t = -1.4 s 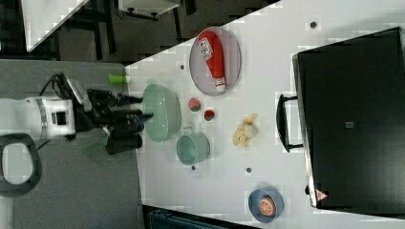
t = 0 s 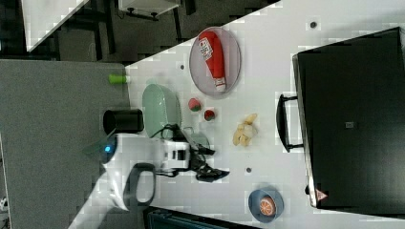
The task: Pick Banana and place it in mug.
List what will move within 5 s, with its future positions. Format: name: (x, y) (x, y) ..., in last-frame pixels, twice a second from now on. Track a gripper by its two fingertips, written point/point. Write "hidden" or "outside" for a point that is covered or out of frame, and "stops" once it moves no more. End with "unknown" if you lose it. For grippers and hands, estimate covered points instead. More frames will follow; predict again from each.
peeled yellow toy banana: (245, 131) (245, 131) (246, 134) (248, 138) (241, 135) (223, 135) (187, 144) (151, 153) (152, 156) (154, 159) (175, 155)
black robot gripper: (215, 152)/(230, 173) (218, 132)/(238, 144) (234, 134)/(248, 142) (250, 136)/(258, 140) (244, 131)/(249, 134) (224, 131)/(228, 134) (188, 140)/(193, 143) (153, 148)/(157, 152) (153, 153)/(157, 156) (155, 157)/(159, 160) (170, 153)/(179, 162)

